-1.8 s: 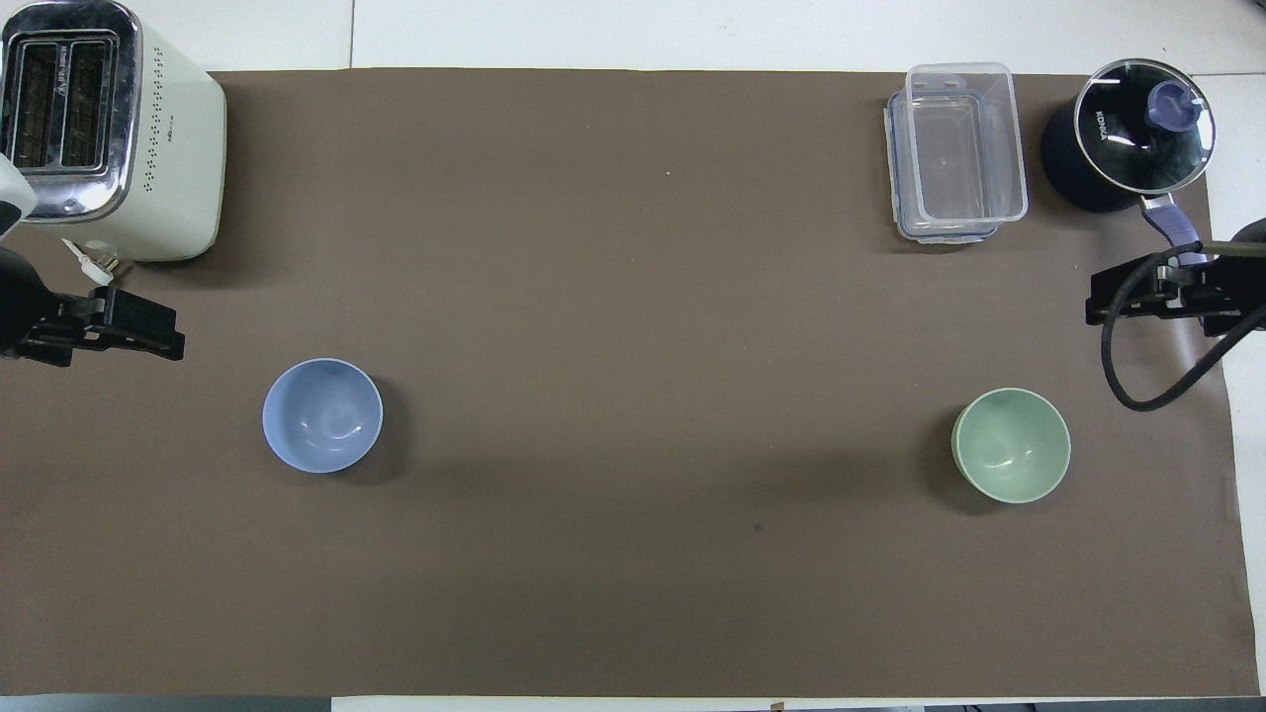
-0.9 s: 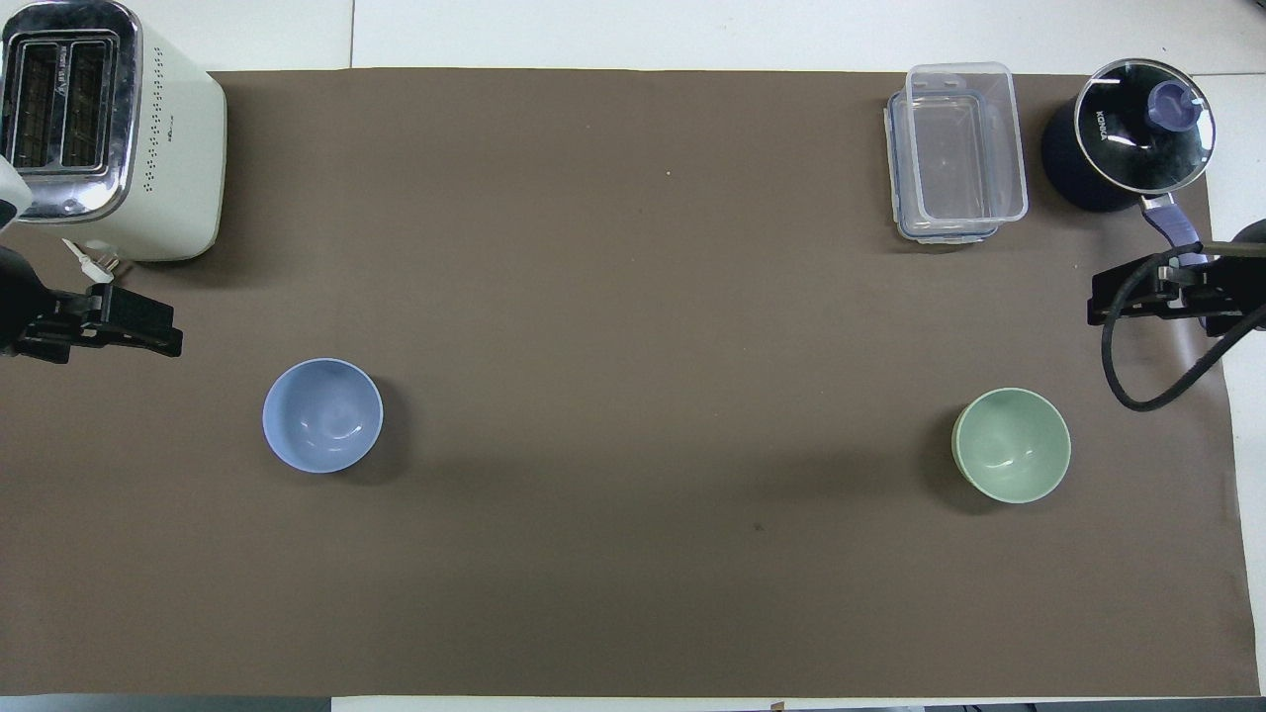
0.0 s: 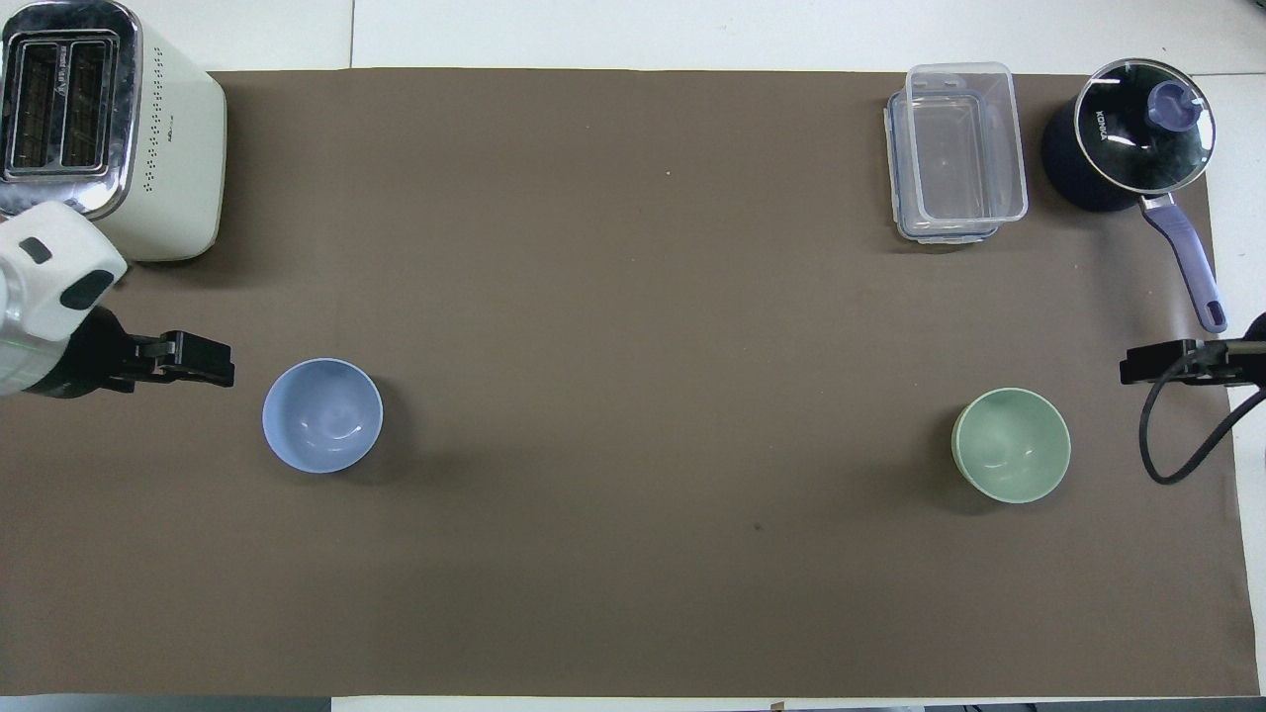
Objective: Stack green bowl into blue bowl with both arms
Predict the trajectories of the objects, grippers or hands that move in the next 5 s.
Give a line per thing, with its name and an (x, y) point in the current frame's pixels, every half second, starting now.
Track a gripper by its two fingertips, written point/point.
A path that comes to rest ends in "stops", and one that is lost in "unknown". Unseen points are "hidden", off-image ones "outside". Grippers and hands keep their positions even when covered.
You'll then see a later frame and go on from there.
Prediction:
blue bowl: (322, 415) (322, 415) (322, 415) (328, 424) (361, 383) (587, 409) (649, 438) stops
green bowl: (1011, 445) (1011, 445) (1011, 445) (1011, 445) (1011, 445) (1018, 433) (991, 407) (876, 384) (776, 394) (702, 407) (674, 421)
robot's left gripper: (243, 382)/(156, 385) (296, 414)/(222, 409) (306, 431)/(242, 423) (285, 429)/(278, 428) (300, 378)/(297, 378) (540, 413)/(537, 414) (602, 453)/(599, 454) (619, 447)/(592, 455) (471, 338)/(393, 367) (223, 330)/(129, 345) (158, 373)/(49, 374)
robot's right gripper: (1212, 403)/(1120, 401) (1140, 447)/(1061, 443) (1120, 450)/(1048, 444) (1101, 451)/(1033, 449) (1076, 449)/(1047, 449) (1067, 436)/(1064, 436) (1026, 404)/(1022, 403) (933, 389)/(929, 389) (837, 402)/(833, 402) (745, 411)/(742, 411) (735, 417)/(732, 418)

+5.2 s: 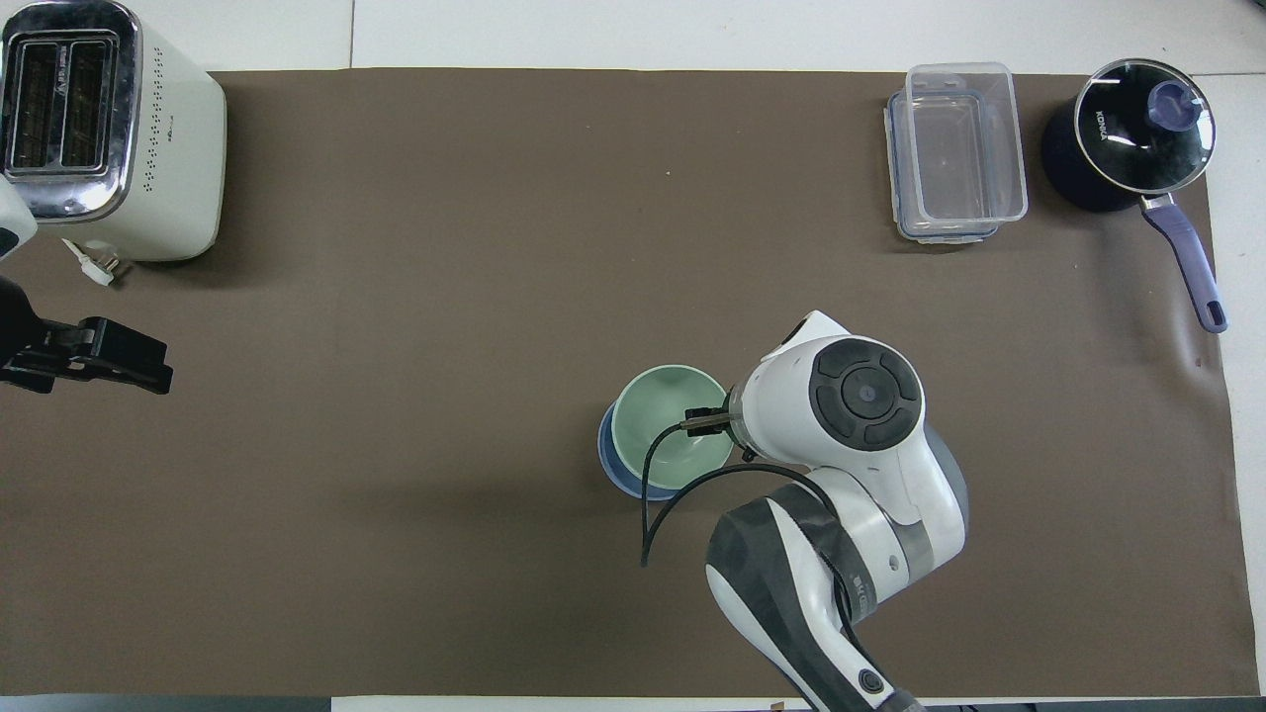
green bowl: (672, 425) (661, 435) stops
robot's left gripper: (157, 376)/(48, 378) (164, 344)/(56, 351) (185, 302)/(82, 309) (176, 272)/(72, 280) (160, 336)/(51, 344) (161, 352)/(52, 359) (160, 350)/(51, 358) (157, 358)/(48, 366) stops
robot's right gripper: (729, 421)/(725, 422) (722, 428)/(719, 429) (713, 435)/(711, 436) (715, 439)/(712, 439) (733, 430)/(688, 436) (841, 375)/(760, 373) (955, 344)/(872, 328) (1063, 337)/(973, 321) (1142, 311)/(1040, 295) (1190, 304)/(1078, 289) (1187, 314)/(1075, 301)

